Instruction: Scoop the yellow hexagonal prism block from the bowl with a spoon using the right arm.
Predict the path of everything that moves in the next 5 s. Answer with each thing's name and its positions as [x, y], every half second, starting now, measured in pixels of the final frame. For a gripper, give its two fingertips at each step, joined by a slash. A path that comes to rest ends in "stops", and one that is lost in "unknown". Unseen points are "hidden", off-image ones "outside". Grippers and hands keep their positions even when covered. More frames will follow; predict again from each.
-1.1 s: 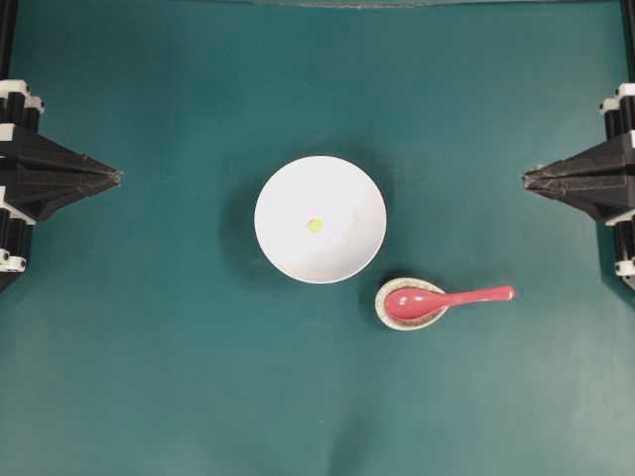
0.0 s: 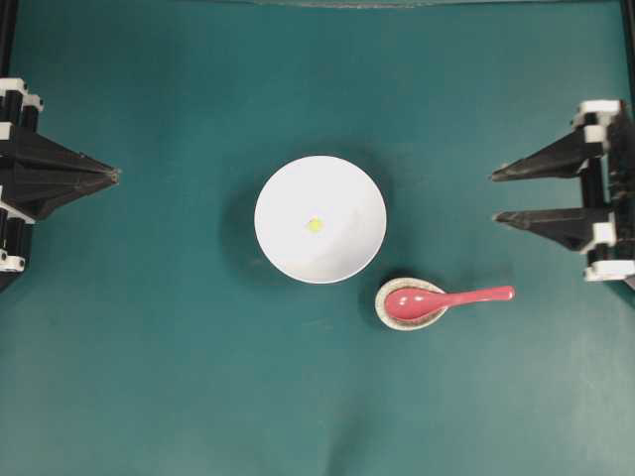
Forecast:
red soup spoon: [440, 300] [440, 300] [440, 300] [440, 300] [440, 300] [440, 300] [435, 285] [425, 258] [415, 231] [395, 199] [364, 208]
right gripper: [491, 177]/[494, 218] [472, 226]/[477, 263] [454, 275]/[460, 309] [452, 279]/[457, 311] [450, 283]/[454, 313] [450, 287]/[452, 309] [446, 274]/[447, 291] [438, 246]/[438, 265] [431, 219]/[429, 239] [412, 186]/[408, 207] [383, 192]/[380, 211]

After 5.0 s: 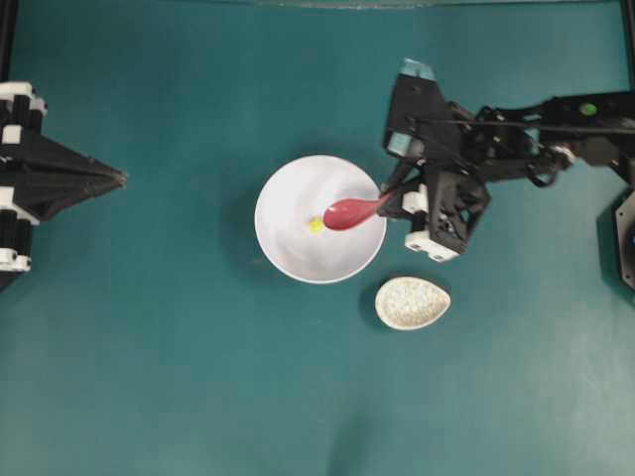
red soup spoon: [363, 208] [362, 220] [356, 218] [340, 215] [321, 213] [316, 210] [314, 207] [317, 200] [340, 180] [353, 171] [360, 169]
yellow hexagonal block: [316, 225] [316, 225] [313, 226] [300, 221] [283, 215] [278, 212] [276, 209] [278, 203] [300, 181] [312, 171] [319, 169]
right gripper: [382, 192]/[379, 211] [379, 206]/[376, 222] [372, 205]/[369, 221] [357, 204]/[354, 219] [339, 202]/[335, 217] [333, 199]/[329, 214] [331, 197]/[327, 212] [333, 191]/[329, 207] [357, 171]/[355, 190] [370, 162]/[369, 182] [376, 160]/[375, 180]

